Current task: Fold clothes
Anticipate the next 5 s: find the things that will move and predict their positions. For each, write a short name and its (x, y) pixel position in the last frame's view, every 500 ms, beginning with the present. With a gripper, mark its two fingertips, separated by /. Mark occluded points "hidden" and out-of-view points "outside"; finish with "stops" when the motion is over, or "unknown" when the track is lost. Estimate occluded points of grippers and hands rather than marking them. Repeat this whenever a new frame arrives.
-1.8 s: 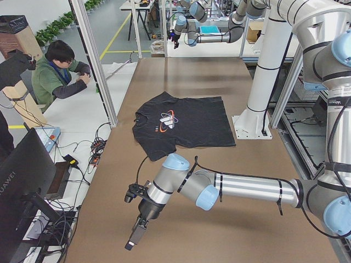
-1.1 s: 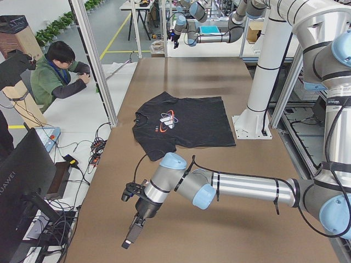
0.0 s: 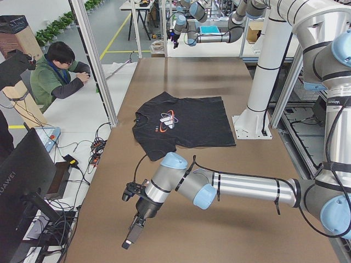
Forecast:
left gripper: (124, 248)/(127, 245) (123, 244)/(126, 241) (124, 223)/(126, 219) (126, 187)/(128, 185) (132, 169)/(135, 166) (139, 152)/(142, 149) (138, 146)/(141, 143) (138, 142)/(140, 139) stops
right gripper: (174, 49)/(176, 48) (173, 49)/(176, 48) (172, 51)/(174, 50) (170, 54)/(172, 53) (167, 64)/(169, 63) (163, 74)/(165, 73) (164, 80)/(166, 80) (165, 86)/(166, 85) (165, 89)/(166, 89) (165, 92)/(166, 92) (165, 92)/(166, 92)

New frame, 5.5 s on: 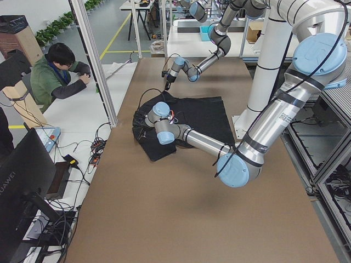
left gripper: (138, 140)/(140, 138) (138, 140)/(140, 138) (138, 140)/(140, 138) (137, 140)/(140, 138) (136, 140)/(141, 138) (137, 140)/(141, 138) (139, 148)/(144, 146) (142, 156)/(147, 155) (145, 163)/(149, 162) (146, 164)/(150, 164) (148, 164)/(152, 163)
right gripper: (165, 91)/(167, 91) (163, 91)/(164, 91) (160, 91)/(162, 91) (160, 94)/(162, 94) (160, 98)/(162, 97) (157, 99)/(160, 99) (158, 98)/(160, 98) stops

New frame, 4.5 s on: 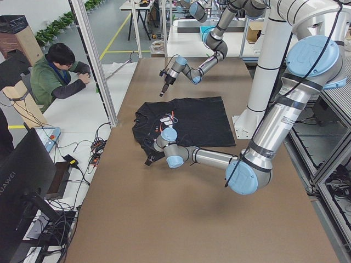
left gripper: (146, 164)/(150, 164) (149, 164)/(152, 163) (151, 163)/(154, 162) (154, 160)/(156, 160) (156, 148)/(158, 147) (158, 135)/(160, 135) (159, 120)/(160, 119) (157, 114)/(160, 113) (155, 114)/(158, 113) (152, 114)/(156, 112) (163, 116)/(167, 115)
right gripper: (160, 96)/(162, 96) (160, 96)/(162, 96) (160, 96)/(162, 96) (160, 96)/(162, 96) (161, 96)/(162, 96) (161, 96)/(163, 96) (162, 96)/(163, 96) (162, 95)/(163, 95) (162, 95)/(163, 95) (162, 95)/(163, 95) (176, 84)/(178, 84)

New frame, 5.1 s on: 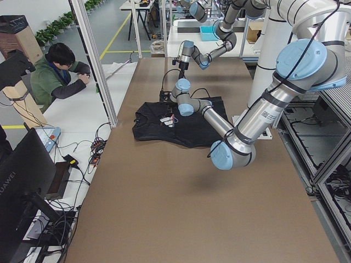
left gripper: (166, 116)/(169, 115) (179, 122)/(183, 121) (188, 127)/(193, 126) (194, 131)/(199, 129) (194, 132)/(199, 130) (194, 133)/(199, 131) (194, 133)/(199, 131) (194, 134)/(200, 131) (210, 137)/(216, 137) (228, 141)/(234, 142) (231, 143)/(236, 144)
right gripper: (179, 82)/(182, 82) (188, 84)/(189, 84) (202, 90)/(204, 90) (211, 94)/(213, 94) (214, 96)/(216, 95) (216, 97)/(219, 97) (218, 98)/(220, 97) (217, 97)/(219, 96) (215, 92)/(216, 92) (212, 87)/(213, 87) (211, 87)/(213, 87)

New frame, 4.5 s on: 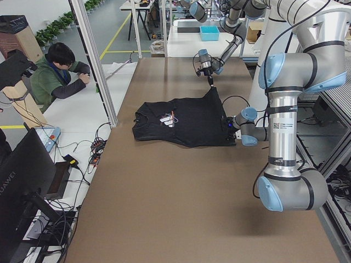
black T-shirt: (185, 121) (185, 121) (185, 121) (185, 121) (185, 120) (185, 120) (185, 118) (194, 116) (198, 116) (195, 118) (186, 119)
left gripper: (228, 141)/(235, 142) (231, 143)/(236, 144) (233, 145)/(238, 145) (236, 147)/(239, 147) (234, 143)/(236, 142) (231, 138)/(233, 138) (230, 128)/(232, 128) (238, 114)/(240, 114) (239, 113)/(240, 112) (228, 119)/(230, 118) (209, 125)/(210, 124)
right gripper: (212, 87)/(213, 87) (211, 87)/(213, 87) (211, 87)/(213, 87) (211, 87)/(212, 87) (211, 87)/(212, 87) (211, 87)/(213, 87) (213, 85)/(215, 84) (218, 79)/(220, 78) (217, 76)/(219, 76) (209, 76)/(210, 76) (190, 76)/(191, 76)

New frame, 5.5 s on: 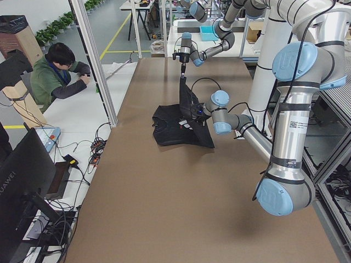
black T-shirt: (183, 119) (181, 120) (180, 121) (179, 121) (178, 122) (177, 122) (177, 122) (177, 124) (177, 126) stops
left gripper: (197, 123)/(199, 122) (187, 126)/(189, 125) (178, 129)/(180, 128) (174, 132)/(176, 131) (170, 135)/(172, 135) (167, 136)/(169, 136) (167, 129)/(169, 129) (166, 129)/(169, 128) (165, 131)/(170, 128) stops
right gripper: (182, 77)/(183, 77) (176, 80)/(178, 80) (171, 83)/(173, 83) (169, 84)/(171, 84) (167, 85)/(168, 85) (165, 86)/(167, 86) (166, 85)/(168, 85) (166, 86)/(168, 85) (166, 87)/(168, 86) (171, 90)/(174, 89) (183, 94)/(185, 94)

